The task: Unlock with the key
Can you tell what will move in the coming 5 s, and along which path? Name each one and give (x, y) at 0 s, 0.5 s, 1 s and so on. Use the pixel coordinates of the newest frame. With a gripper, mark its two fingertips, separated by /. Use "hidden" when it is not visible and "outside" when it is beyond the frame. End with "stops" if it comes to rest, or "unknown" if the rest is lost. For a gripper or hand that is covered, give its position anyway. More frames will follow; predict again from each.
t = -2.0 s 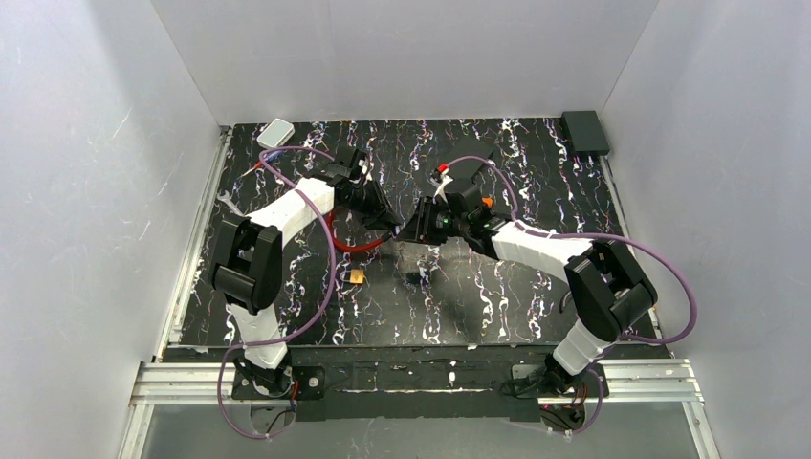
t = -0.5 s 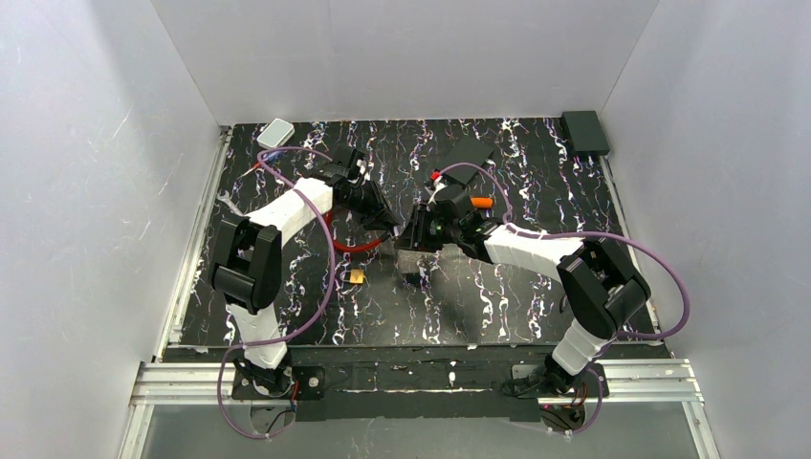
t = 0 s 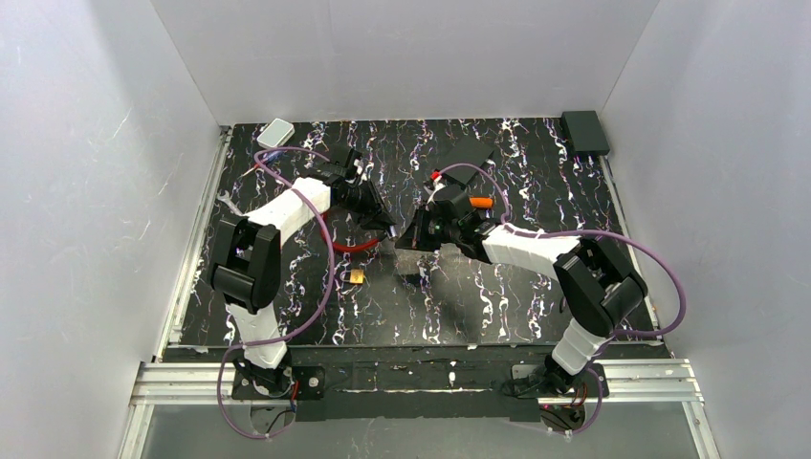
red cable lock: (354, 235) (351, 231) (350, 223) (351, 216) (359, 200) (365, 190) (367, 181) (366, 177) (360, 190) (356, 195) (355, 197)
robot's left gripper: (390, 226)/(394, 223) (388, 220)/(392, 217) (385, 212)/(389, 209) (383, 204)/(387, 201) (384, 192)/(387, 190) (383, 183)/(387, 180) (381, 173)/(384, 170) (377, 168)/(380, 165) (368, 159)/(370, 156) (369, 171)/(371, 168) (371, 188)/(374, 185)
robot's right gripper: (397, 244)/(397, 244) (395, 237)/(395, 237) (393, 228)/(393, 228) (390, 220)/(390, 220) (389, 210)/(389, 210) (386, 200)/(386, 200) (385, 189)/(385, 189) (381, 184)/(381, 184) (365, 174)/(365, 174) (374, 177)/(368, 188) (390, 176)/(386, 196)

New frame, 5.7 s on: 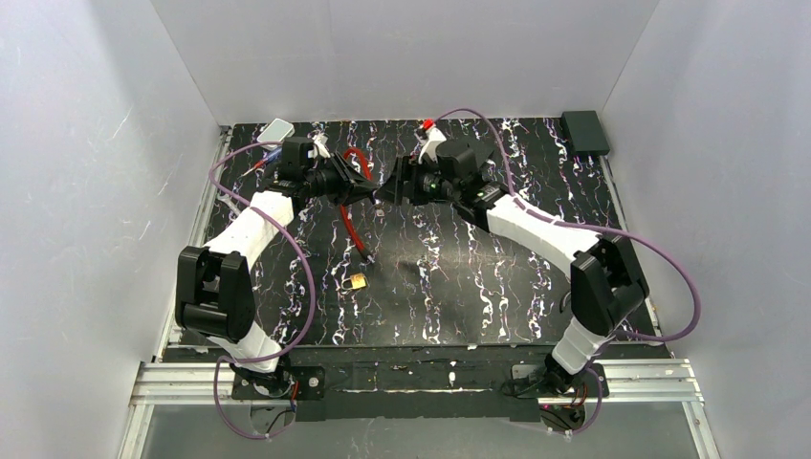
red cable lock: (354, 199) (354, 199) (354, 199) (362, 195) (360, 188) (331, 187) (326, 182) stops
robot's left gripper: (372, 191)/(375, 187) (372, 191)/(375, 188) (371, 191)/(374, 188) (363, 199)/(379, 183) (356, 199)/(376, 180) (350, 193)/(370, 175) (345, 190)/(363, 172) (328, 192)/(348, 173) (312, 191)/(330, 171) (308, 191)/(324, 170) (307, 190)/(323, 170)
robot's right gripper: (376, 193)/(398, 191) (370, 207)/(390, 204) (371, 202)/(378, 201) (410, 203)/(418, 204) (413, 209)/(419, 212) (372, 199)/(377, 203) (364, 203)/(386, 205) (366, 257)/(378, 231) (364, 300)/(362, 268) (352, 296)/(350, 270) (356, 288)/(354, 270)

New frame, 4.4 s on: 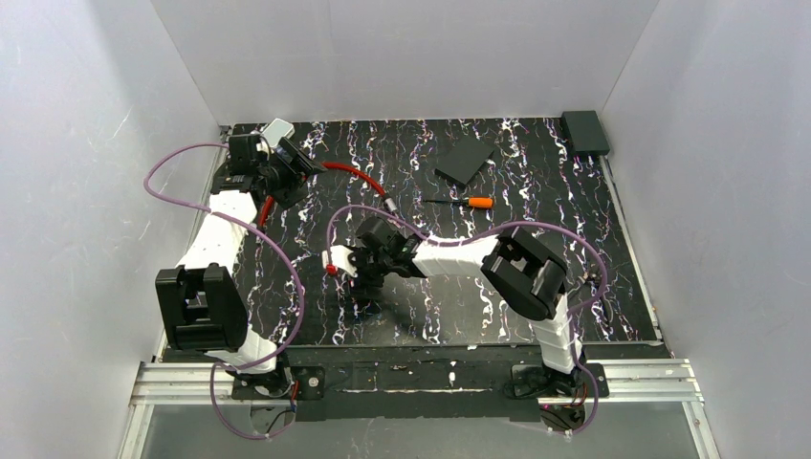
robot's right gripper: (355, 298)/(353, 271) (354, 291)/(352, 270) (356, 278)/(357, 265) (373, 245)/(386, 242) (386, 243)/(407, 246) (396, 245)/(424, 244) (411, 258)/(432, 255) (418, 252)/(429, 251) (422, 251)/(423, 251) (417, 260)/(437, 256) (421, 261)/(431, 259)

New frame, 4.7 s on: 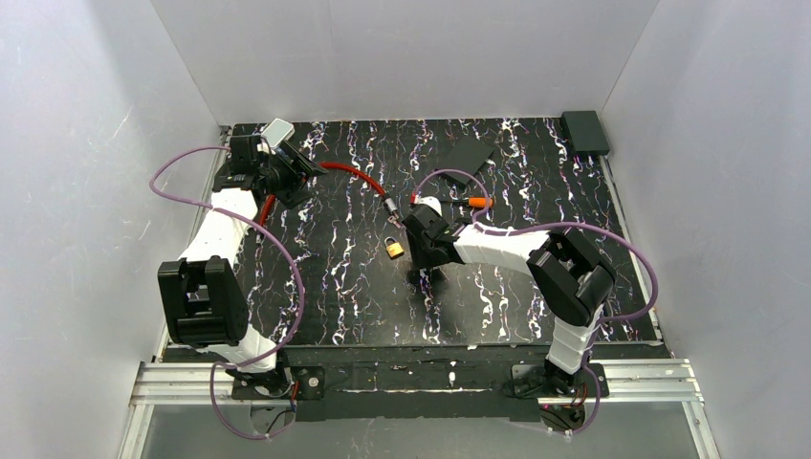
small key: (414, 276) hidden hidden hidden hidden hidden hidden (417, 260) (418, 272) (417, 281) (414, 279)
robot's left gripper: (312, 191)/(325, 173) (312, 191)/(325, 173) (313, 190)/(325, 172) (323, 176)/(334, 161) (376, 197)/(385, 180) (389, 234)/(397, 214) (402, 236)/(408, 224) (401, 232)/(407, 232) (403, 254)/(403, 275) (412, 269)/(407, 296) (417, 273)/(413, 291)
robot's right gripper: (419, 263)/(437, 259) (422, 260)/(428, 258) (423, 257)/(423, 257) (420, 231)/(420, 231) (434, 222)/(434, 222) (430, 218)/(430, 218) (419, 229)/(419, 229) (419, 247)/(419, 247) (418, 275)/(418, 275) stops

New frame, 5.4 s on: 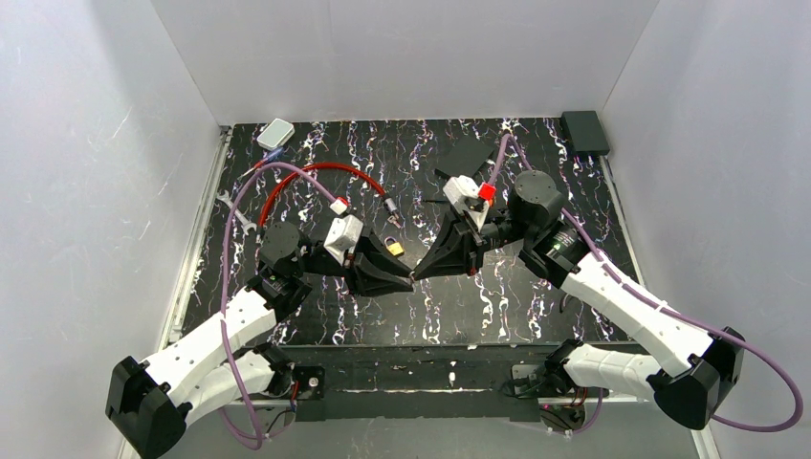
small key: (413, 279) (414, 279) (419, 275) (412, 261) (412, 265) stops
robot's left gripper: (415, 277)/(414, 285) (414, 282)/(414, 282) (417, 275)/(417, 275) (410, 265)/(410, 265) (410, 268)/(410, 268) (411, 270)/(411, 270) (411, 272)/(411, 272) stops
robot's right gripper: (414, 274)/(414, 274) (413, 273)/(413, 273) (427, 284)/(420, 249) (418, 262)/(422, 239) (412, 276)/(415, 257) (408, 276)/(411, 259) (409, 274)/(410, 264) (409, 273)/(410, 266) (410, 273)/(412, 263) (410, 269)/(410, 269) (414, 273)/(414, 273)

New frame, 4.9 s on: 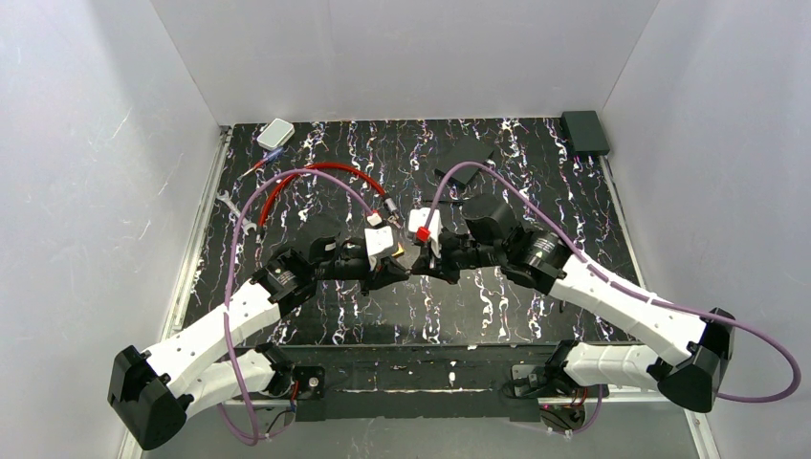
small key: (409, 271) (419, 258) (427, 247) (422, 244) (415, 238) (411, 235) (411, 233) (404, 222) (389, 204) stops
robot's left gripper: (410, 274)/(411, 274) (404, 250)/(412, 281) (396, 220)/(417, 233) (397, 238)/(408, 220) (409, 232)/(413, 222) (412, 232)/(413, 229) (412, 231)/(412, 231) (404, 215)/(404, 215) (386, 195)/(386, 195) (379, 204)/(379, 204) (386, 201)/(386, 201)
robot's right gripper: (411, 271)/(411, 271) (423, 263)/(423, 263) (429, 248)/(429, 248) (423, 246)/(423, 246) (414, 240)/(414, 240) (411, 238)/(411, 238) (410, 238)/(410, 238) (411, 269)/(428, 241) (390, 259)/(401, 244) (395, 240)/(395, 221) (396, 234)/(397, 213)

